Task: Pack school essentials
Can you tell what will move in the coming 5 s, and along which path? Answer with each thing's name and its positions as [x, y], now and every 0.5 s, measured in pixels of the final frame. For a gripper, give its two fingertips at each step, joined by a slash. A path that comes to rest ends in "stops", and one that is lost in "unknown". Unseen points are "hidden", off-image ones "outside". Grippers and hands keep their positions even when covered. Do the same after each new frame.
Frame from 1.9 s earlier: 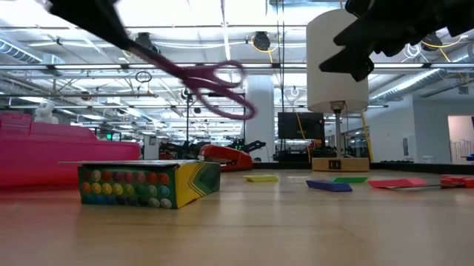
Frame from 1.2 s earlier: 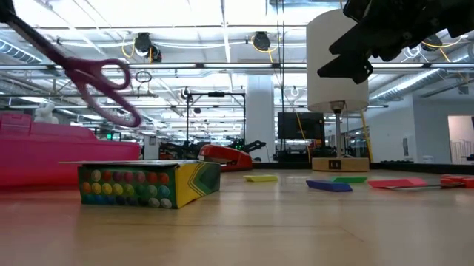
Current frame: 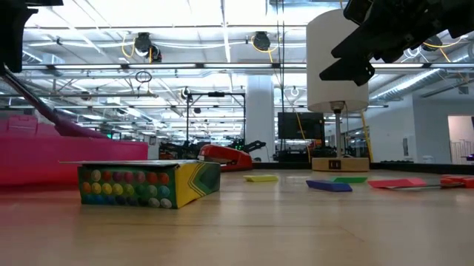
purple scissors: [65, 124] hidden hidden hidden hidden hidden hidden [87, 144] hidden hidden hidden
pink plastic pencil box: [62, 154] [61, 154] [61, 154] [62, 154] [71, 155] stops
robot's left gripper: [12, 72]/outside [30, 59]/[5, 59] [37, 66]/[22, 62] outside outside [32, 143]/[30, 142] [18, 151]/outside [11, 164]/[3, 164] [16, 161]/[12, 161] [44, 159]/[35, 157] [106, 123]/[99, 119]
robot's right gripper: [330, 53]/[320, 74] [331, 53]/[321, 74] [332, 56]/[322, 77] [333, 57]/[322, 77] [333, 57]/[322, 76] [333, 57]/[322, 76] [333, 57]/[322, 76] [332, 56]/[321, 75] [332, 56]/[321, 75] [334, 60]/[323, 79] [390, 114]/[376, 125]

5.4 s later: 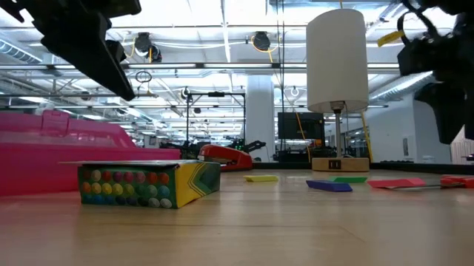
red scissors: [446, 183] [446, 183] [441, 182] [428, 162] [413, 131] [398, 99] [360, 93] [317, 93] [281, 93] [278, 89] [275, 86]
pink eraser: [397, 183] [397, 183] [383, 180] [374, 180] [375, 183] stops
robot's left gripper: [133, 98]/[126, 93] [135, 75]/[125, 64] [139, 68]/[128, 56] [139, 68]/[128, 56] [144, 64]/[133, 51] [183, 17]/[175, 4] [217, 21]/[210, 4] [224, 39]/[219, 22] [217, 55]/[216, 44] [224, 50]/[226, 37] [231, 45]/[236, 30]
robot's right gripper: [473, 135]/[449, 139] outside/[459, 158] outside outside outside [459, 101]/[447, 110] [381, 108]/[374, 114] [325, 123]/[321, 125] [302, 115]/[300, 114] [296, 112]/[295, 110] [291, 105]/[291, 103]

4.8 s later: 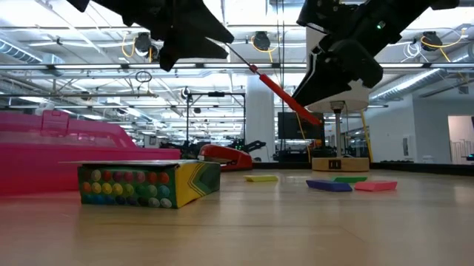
red scissors: [276, 86] [275, 85] [276, 89] [258, 86] [207, 88] [148, 90] [111, 106] [105, 122] [87, 127] hidden hidden
robot's left gripper: [227, 53]/[232, 39] [233, 48]/[236, 39] [234, 44]/[235, 43] [220, 50]/[220, 49] [174, 43]/[174, 43] [81, 12]/[81, 12] [58, 51]/[58, 51] [57, 70]/[56, 70] [49, 91]/[21, 97] [29, 101]/outside [99, 86]/[81, 85]
robot's right gripper: [292, 107]/[291, 104] [291, 104]/[291, 102] [292, 105]/[291, 102] [290, 100]/[285, 95] [296, 73]/[285, 81] [308, 74]/[292, 85] [308, 74]/[292, 85] [308, 74]/[292, 85] [308, 75]/[292, 85] [314, 82]/[299, 93] [355, 133]/[334, 140]

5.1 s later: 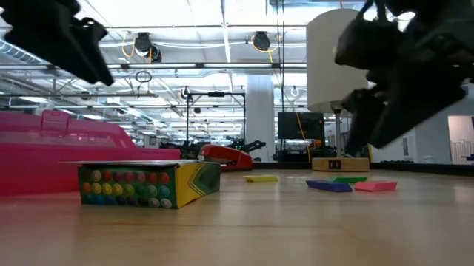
pink eraser: [376, 185] [376, 185] [376, 185] [374, 183] [366, 170] [348, 122] [331, 74] [322, 71] [298, 81] [194, 93] [89, 109]
robot's left gripper: [112, 83]/[97, 82] [155, 73]/[147, 71] [171, 61]/[165, 57] [172, 60]/[166, 56] [196, 42]/[191, 35] [266, 39]/[259, 47] [308, 43]/[306, 56] [314, 47]/[313, 52] [297, 55]/[296, 55] [186, 77]/[185, 78] [81, 96]/[80, 96]
robot's right gripper: [373, 144]/[349, 152] [396, 166]/[363, 163] [398, 181]/[366, 179] [387, 193]/[371, 190] [371, 162]/[360, 163] [326, 75]/[317, 84] [331, 62]/[321, 73] [328, 60]/[319, 72] [322, 57]/[306, 82] [340, 106]/[322, 129] [344, 113]/[326, 133]

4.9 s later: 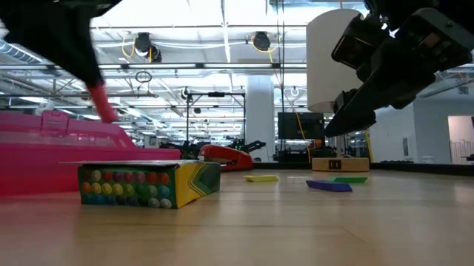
pink eraser: [101, 101] [48, 136] [35, 146] hidden hidden hidden hidden hidden hidden hidden hidden
robot's left gripper: [99, 86]/[98, 86] [49, 129]/[44, 131] [55, 132]/[16, 141] [19, 147]/outside [40, 92]/[5, 84] [149, 49]/[141, 46] [185, 42]/[182, 40] [196, 47]/[192, 44] [204, 38]/[201, 34] stops
robot's right gripper: [344, 113]/[326, 133] [344, 113]/[326, 133] [344, 113]/[326, 133] [345, 113]/[326, 133] [338, 112]/[323, 132] [332, 132]/[323, 141] [354, 169]/[341, 164] [357, 170]/[348, 169] [356, 170]/[346, 169] [360, 188]/[351, 186] [354, 181]/[349, 180]

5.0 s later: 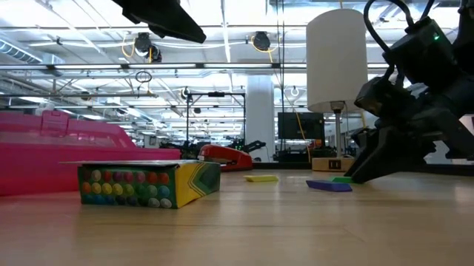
green eraser: [347, 180] [341, 137] [333, 97] [329, 79] [329, 69] [335, 66] [259, 59] [136, 84] [80, 110] [65, 132] [55, 146]
robot's left gripper: [204, 38]/[202, 34] [213, 18]/[209, 10] [251, 25]/[248, 27] [290, 45]/[295, 60] [318, 61]/[320, 74] [321, 62]/[322, 63] [246, 53]/[245, 54] [130, 80]/[128, 81] [74, 105]/[69, 106] [60, 130]/[54, 131] [55, 143]/[41, 146]
robot's right gripper: [354, 181]/[349, 180] [346, 134]/[341, 138] [334, 90]/[328, 98] [333, 73]/[327, 83] [333, 63]/[327, 75] [334, 56]/[323, 75] [341, 48]/[321, 85] [343, 59]/[324, 91] stops

